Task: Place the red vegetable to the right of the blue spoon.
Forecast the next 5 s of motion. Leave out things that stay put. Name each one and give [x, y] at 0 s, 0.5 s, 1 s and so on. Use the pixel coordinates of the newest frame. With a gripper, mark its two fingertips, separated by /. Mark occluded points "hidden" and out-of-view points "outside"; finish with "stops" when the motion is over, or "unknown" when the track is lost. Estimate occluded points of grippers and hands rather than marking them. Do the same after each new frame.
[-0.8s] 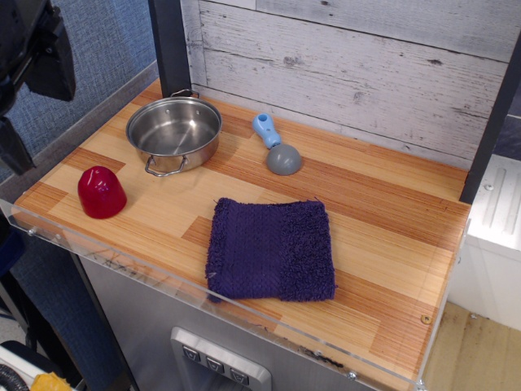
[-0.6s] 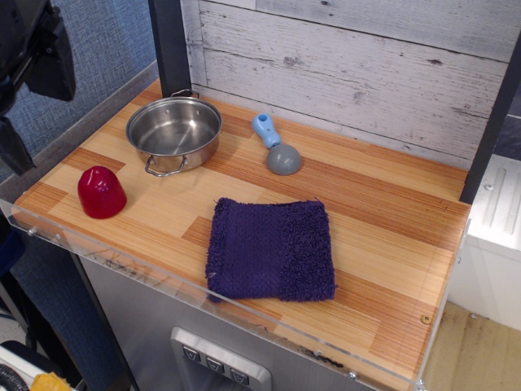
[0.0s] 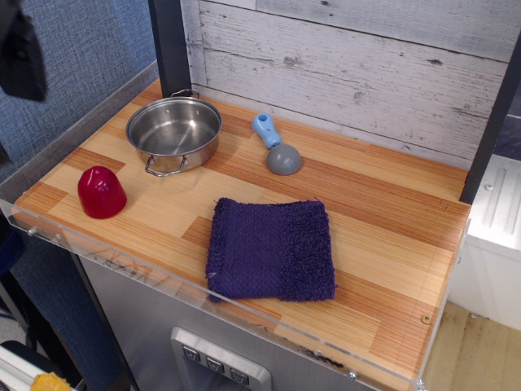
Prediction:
red dome-shaped toy vegetable: [102, 192] [102, 192] [102, 192] [102, 192] [102, 192] [102, 193] [103, 194] [75, 157] [64, 86] [161, 71] [263, 99]
black robot gripper: [2, 164]/[33, 99] [5, 168]/[26, 112] [19, 175]/[33, 125] [47, 185]/[61, 140] [72, 201]/[86, 159] [83, 208]/[95, 171] [84, 208]/[94, 173] [55, 171]/[66, 136] [39, 104]/[50, 65] [137, 89]/[150, 52] [243, 114]/[255, 79]

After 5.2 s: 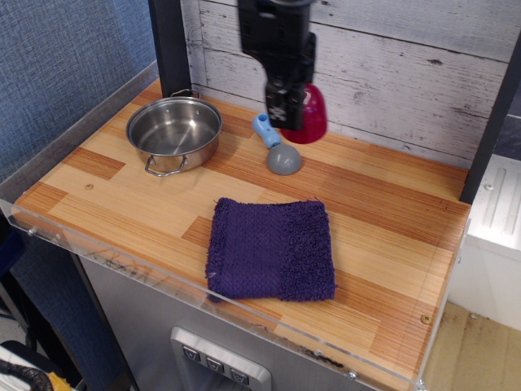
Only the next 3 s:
red dome-shaped toy vegetable: [304, 114] [336, 138] [333, 152] [331, 165] [330, 173] stops
black robot gripper: [286, 128]/[297, 94] [320, 151]/[330, 118] [315, 166]/[326, 132] [310, 181]/[322, 147] [298, 172]/[311, 135] [275, 127]/[290, 85] [252, 81]/[269, 34]

